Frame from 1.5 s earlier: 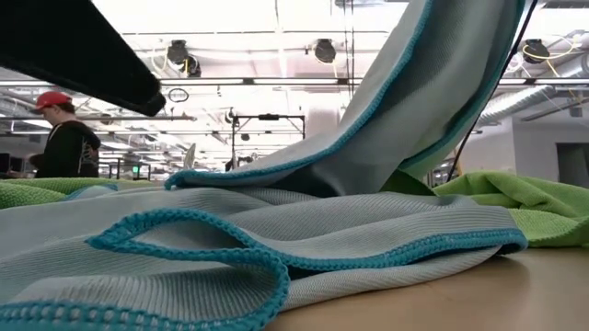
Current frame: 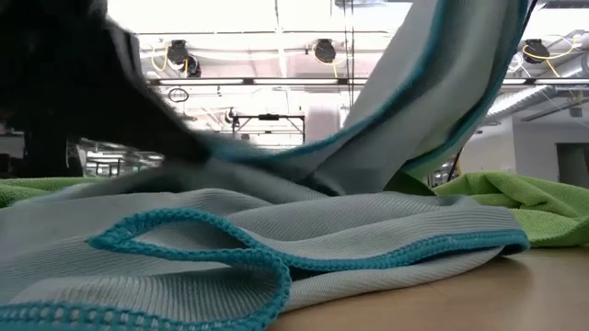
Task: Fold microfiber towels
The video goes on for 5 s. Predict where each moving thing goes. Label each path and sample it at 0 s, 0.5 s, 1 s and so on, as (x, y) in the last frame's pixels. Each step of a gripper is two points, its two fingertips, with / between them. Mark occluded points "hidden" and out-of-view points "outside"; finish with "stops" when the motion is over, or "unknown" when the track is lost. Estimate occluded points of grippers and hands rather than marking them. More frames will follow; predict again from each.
gray teal-edged microfiber towel: (407, 106) (416, 100) (388, 97) (321, 82) (321, 80) (338, 86) (370, 97) (377, 101) (352, 98) (352, 104) (351, 111)
gray teal-edged microfiber towel: (232, 246) (235, 193) (235, 211) (235, 211) (235, 211) (235, 211) (235, 213) (235, 221) stops
robot's left gripper: (211, 142)/(211, 143) (232, 26)/(234, 20) (229, 87)/(229, 87) outside outside outside outside outside outside outside outside
robot's right gripper: outside outside outside outside outside outside outside (519, 14)/(519, 15) outside outside (481, 22)/(481, 23)

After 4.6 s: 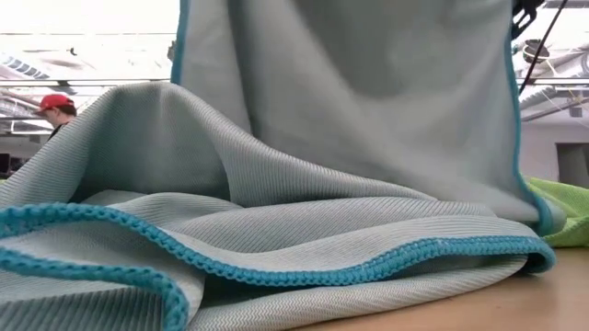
gray teal-edged microfiber towel: (354, 106) (350, 112) (345, 118) (341, 124) (338, 116) (336, 107) (347, 138) (360, 171) (364, 175) stops
robot's left gripper: outside outside outside outside outside outside (172, 72)/(172, 72) (188, 73)/(188, 71) (163, 105)/(157, 100) (175, 119)/(171, 128) (193, 117)/(195, 126)
robot's right gripper: outside (517, 9)/(516, 10) outside (465, 37)/(464, 38) outside outside (475, 87)/(474, 88) (458, 102)/(457, 103) (465, 89)/(465, 89) (465, 88)/(465, 89) (463, 82)/(462, 82)

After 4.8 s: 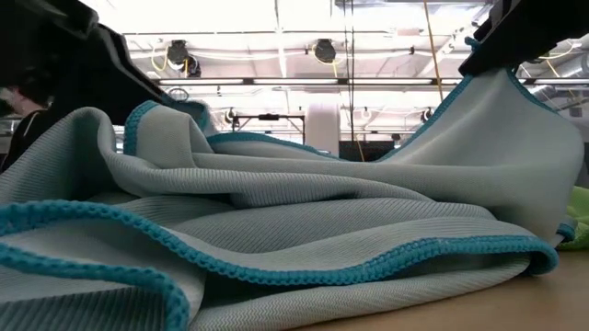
gray teal-edged microfiber towel: (366, 177) (368, 178) (368, 178) (368, 178) (352, 149) (325, 103) (323, 92) (336, 92) (305, 101) (290, 124) (298, 109)
robot's left gripper: (186, 116)/(186, 125) (190, 132)/(190, 139) (179, 142)/(178, 153) (170, 157)/(170, 158) (191, 33)/(191, 33) outside outside outside outside (150, 15)/(150, 15) outside
robot's right gripper: (462, 82)/(462, 82) (463, 82)/(462, 83) (463, 83)/(463, 83) (463, 83)/(463, 83) (426, 21)/(426, 21) outside outside outside outside (492, 49)/(491, 50) outside

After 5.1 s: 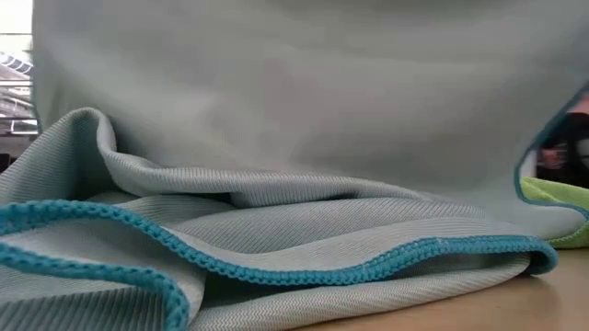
gray teal-edged microfiber towel: (299, 106) (305, 111) (312, 123) (323, 142) (332, 162) (334, 184) (336, 200) stops
robot's left gripper: outside outside (125, 35)/(124, 35) (127, 1)/(126, 0) (157, 108)/(157, 108) (166, 124)/(166, 124) (174, 125)/(181, 123) (186, 129)/(190, 124) (175, 173)/(179, 171) (196, 133)/(199, 129) (215, 81)/(216, 73)
robot's right gripper: outside outside outside outside (483, 124)/(483, 124) (463, 155)/(463, 155) (454, 153)/(452, 165) (456, 138)/(449, 150) (438, 205)/(437, 206) (427, 186)/(427, 187) (458, 138)/(452, 144)

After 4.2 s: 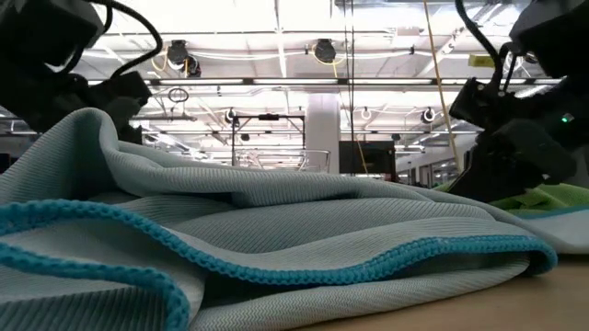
gray teal-edged microfiber towel: (336, 202) (336, 202) (336, 202) (336, 202) (336, 202) (336, 202) (336, 202) (336, 202) (365, 181) (377, 172) (380, 178)
robot's left gripper: (165, 190)/(168, 189) (204, 105)/(206, 99) (257, 53)/(261, 47) (433, 30)/(449, 24) (537, 103)/outside (555, 157)/outside (564, 228)/outside (557, 235)/(565, 238) (565, 148)/(571, 148) (581, 129)/(585, 128) (534, 105)/outside
robot's right gripper: (433, 219)/(433, 218) (431, 153)/(430, 156) (473, 142)/(461, 152) (543, 160)/(516, 167) (582, 151)/(548, 159) (587, 126)/(550, 137) (586, 121)/(548, 132) (587, 117)/(549, 129) outside/(559, 152) outside/(533, 166) (551, 172)/(546, 171)

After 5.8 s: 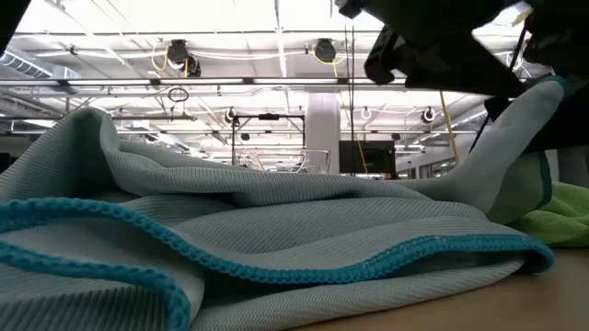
gray teal-edged microfiber towel: (377, 186) (374, 186) (375, 186) (398, 171) (433, 149) (442, 143) (442, 143) (442, 143) (426, 118) (345, 83) (314, 60)
robot's left gripper: (522, 90)/outside (502, 106)/(571, 101) (487, 110)/(535, 112) (531, 74)/(533, 73) (567, 1)/outside outside outside outside outside outside outside
robot's right gripper: (498, 162)/(496, 162) (492, 160)/(491, 160) (486, 161)/(485, 162) (529, 163)/(516, 164) (537, 180)/(495, 172) (534, 212)/(495, 190) (505, 216)/(483, 197) (499, 222)/(487, 211) (495, 216)/(494, 215) (461, 33)/(461, 33) outside

